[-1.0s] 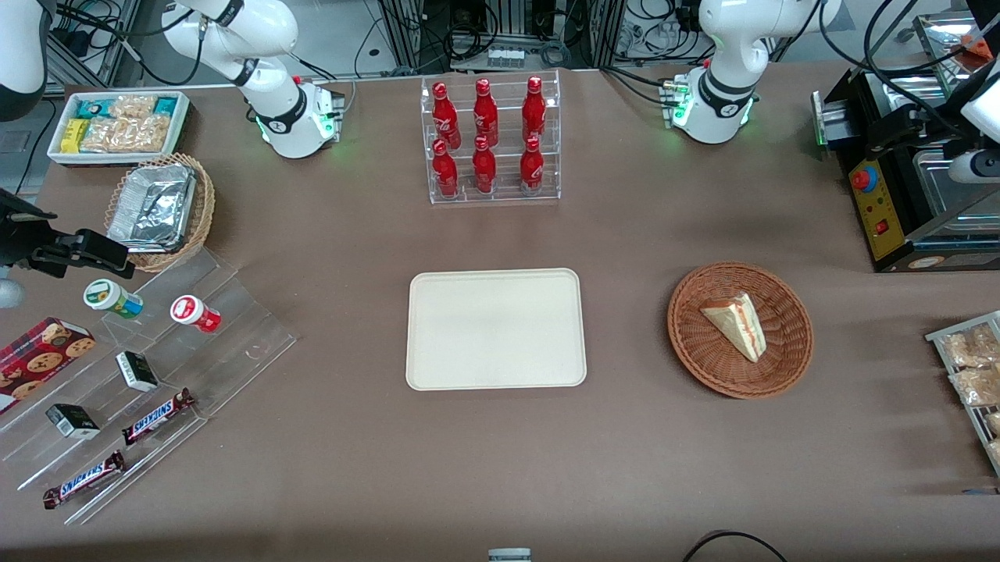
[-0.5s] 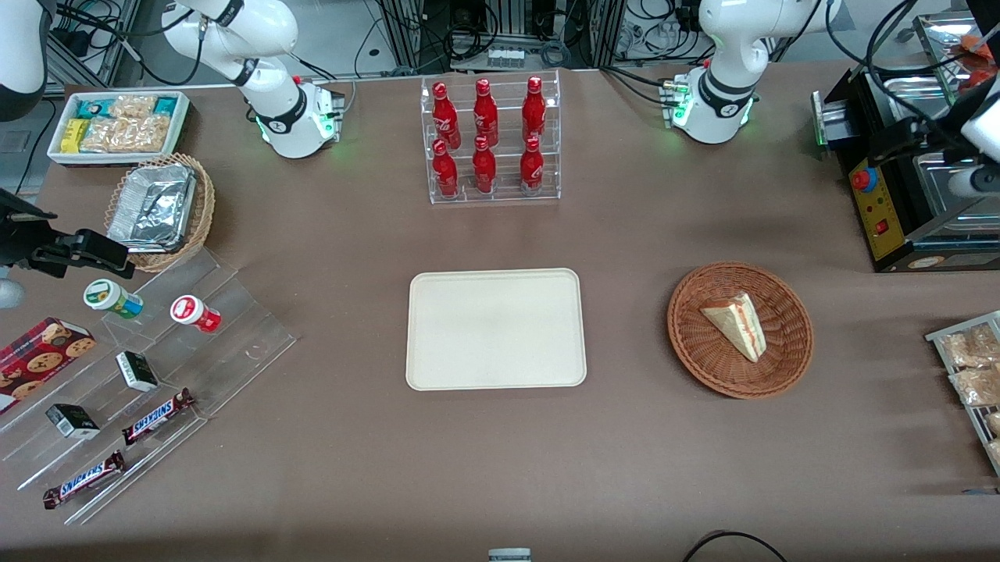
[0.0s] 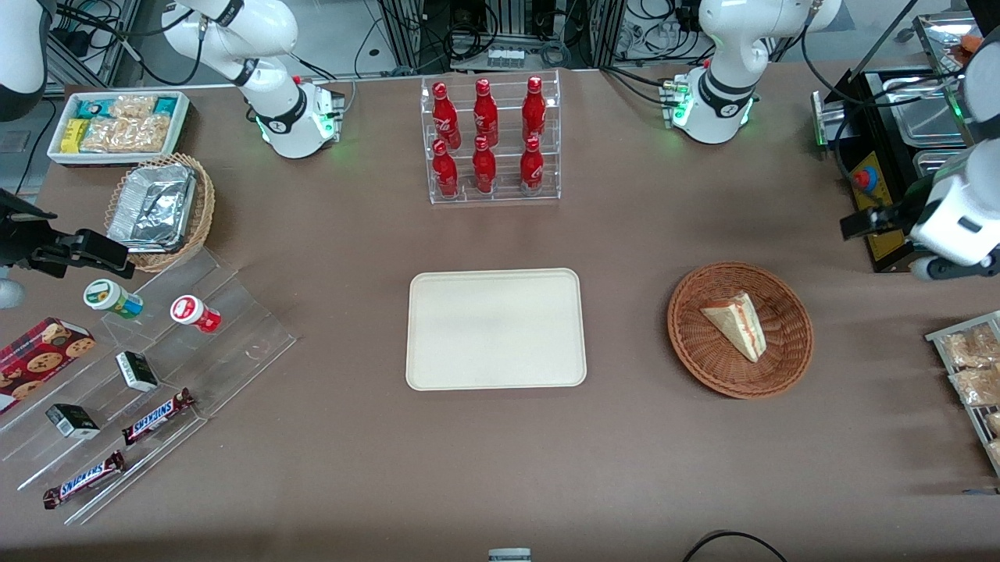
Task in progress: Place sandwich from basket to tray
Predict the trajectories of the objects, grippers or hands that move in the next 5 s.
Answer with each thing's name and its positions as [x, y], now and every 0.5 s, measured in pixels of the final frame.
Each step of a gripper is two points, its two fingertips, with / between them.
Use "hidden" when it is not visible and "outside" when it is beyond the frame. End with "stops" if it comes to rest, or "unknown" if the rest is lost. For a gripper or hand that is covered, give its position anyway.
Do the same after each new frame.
wrapped triangular sandwich: [737, 325] [737, 325] [737, 325] [737, 325] [737, 325] [737, 325] [737, 325] [722, 319] [701, 310] [616, 313] [528, 321]
gripper: [847, 233]/[908, 222] [807, 278]/[855, 257] [782, 303]/[820, 278] [740, 324]/[773, 299] [729, 324]/[762, 299] [721, 324]/[752, 300] [726, 319]/[741, 307] [737, 315]/[745, 309] [716, 290]/[723, 286] [613, 281]/[621, 280] [522, 293]/[529, 293]

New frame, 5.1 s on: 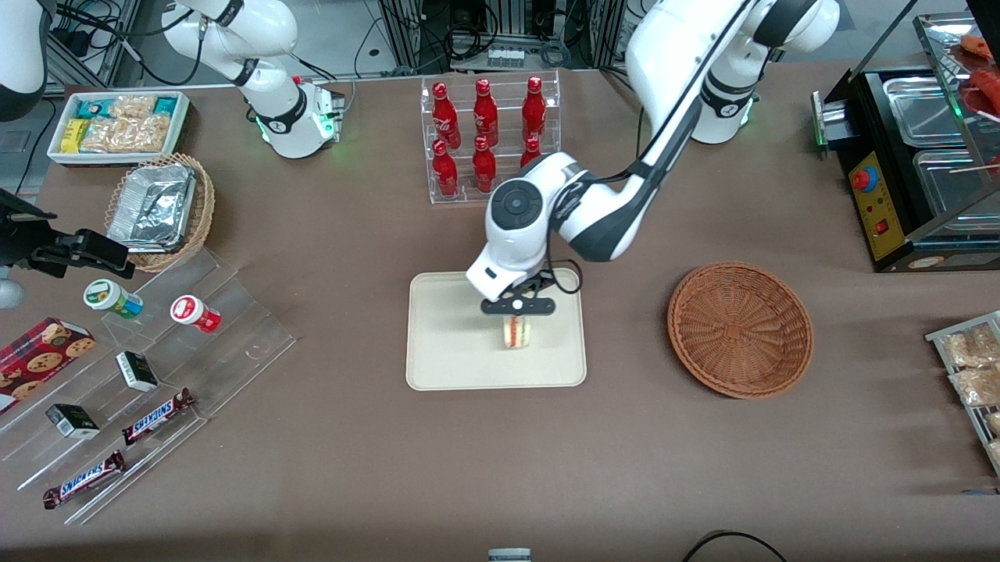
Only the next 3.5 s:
wrapped triangular sandwich: [517, 322] [495, 327] stops
gripper: [515, 295]/[522, 294] [491, 306]/[498, 306] [488, 311]/[499, 311] [467, 317]/[508, 313] [554, 310]/[603, 289] [693, 268]/[747, 240] [826, 235]/[889, 216] [870, 203]/[937, 198]

